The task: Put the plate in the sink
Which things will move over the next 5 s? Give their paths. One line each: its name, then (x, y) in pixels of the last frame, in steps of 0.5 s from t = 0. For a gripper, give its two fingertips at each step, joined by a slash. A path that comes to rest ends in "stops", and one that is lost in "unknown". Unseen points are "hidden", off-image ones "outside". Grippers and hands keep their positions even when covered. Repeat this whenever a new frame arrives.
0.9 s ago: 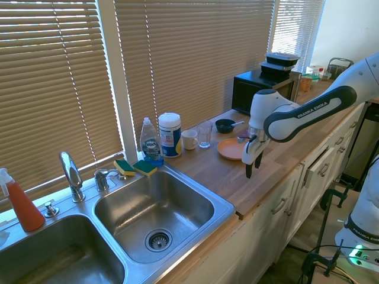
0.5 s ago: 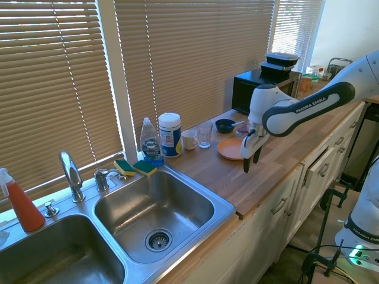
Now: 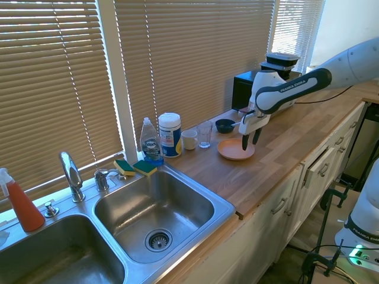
orange plate: (236, 149) (236, 149) (236, 149) (236, 149) (235, 150) (234, 152) (233, 154) (226, 151) (207, 151) (192, 160) (161, 185)
gripper: (253, 145)/(244, 151) (252, 142)/(243, 145) (247, 145)/(239, 146) (243, 146)/(236, 147) (242, 148)/(237, 148) (240, 149)/(238, 149) (240, 150)/(240, 150) (237, 150)/(237, 150) (220, 146)/(220, 146) (206, 152)/(206, 152) (174, 173)/(174, 173)

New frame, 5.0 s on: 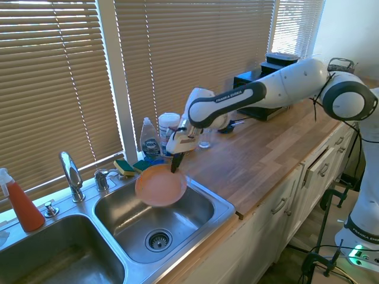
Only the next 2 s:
orange plate: (161, 185) (155, 211) (156, 220) (160, 224) (162, 226)
gripper: (174, 173)/(174, 173) (166, 198)/(166, 198) (165, 203)/(165, 203) (165, 199)/(161, 201) (167, 186)/(159, 191)

